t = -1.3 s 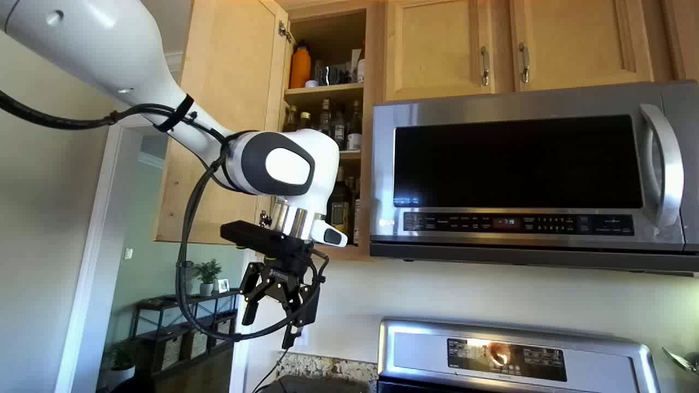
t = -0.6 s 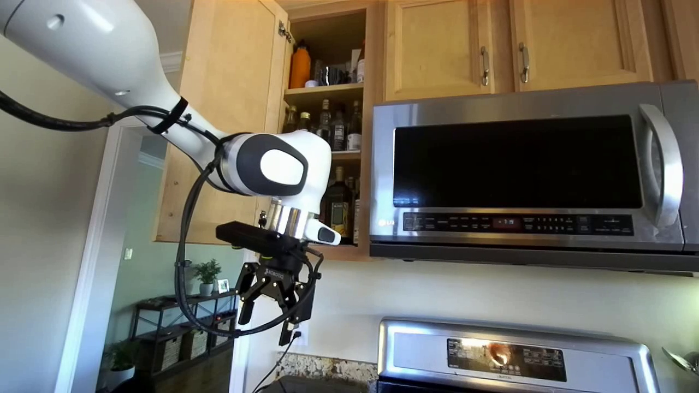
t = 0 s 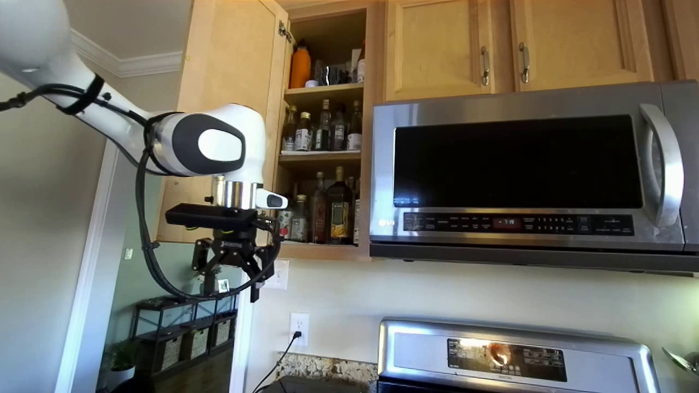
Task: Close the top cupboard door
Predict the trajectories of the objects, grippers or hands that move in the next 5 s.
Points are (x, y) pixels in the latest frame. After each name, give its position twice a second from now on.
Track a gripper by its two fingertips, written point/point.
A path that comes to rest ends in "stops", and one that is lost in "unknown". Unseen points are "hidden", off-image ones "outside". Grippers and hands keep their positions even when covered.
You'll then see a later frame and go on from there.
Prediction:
wooden cupboard door: (227, 115) (227, 115) (227, 115) (227, 115) (227, 115) (227, 115) (227, 115) (237, 113) (256, 111) (272, 110) (272, 110)
gripper: (256, 302)/(214, 296) (221, 284)/(177, 282) (191, 275)/(145, 273) (169, 248)/(121, 245) (170, 221)/(124, 220) (187, 222)/(144, 222) (200, 224)/(161, 224) (211, 227)/(171, 229) (277, 228)/(238, 234) (312, 245)/(272, 259) (281, 285)/(248, 297)

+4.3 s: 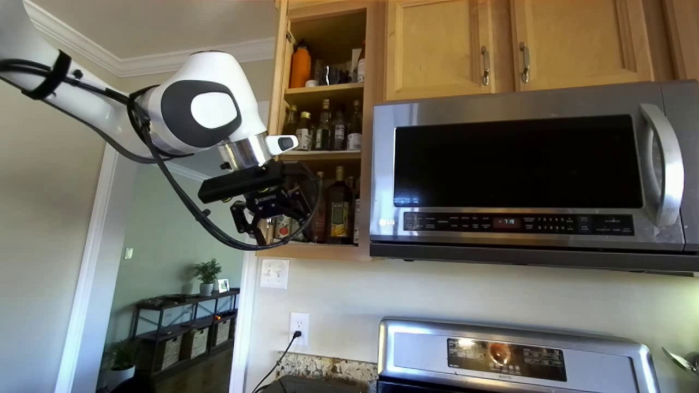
wooden cupboard door: (272, 110) (272, 110) (272, 110) (272, 110) (272, 110) (284, 112) (299, 115) (311, 120) (314, 123) stops
gripper: (306, 237)/(267, 247) (297, 273)/(259, 288) (241, 289)/(223, 294) (212, 268)/(212, 268) (231, 233)/(230, 233) (263, 217)/(262, 217) (302, 214)/(300, 214) (332, 215)/(328, 215) (339, 215)/(322, 217) (344, 216)/(315, 219) (331, 249)/(295, 251)

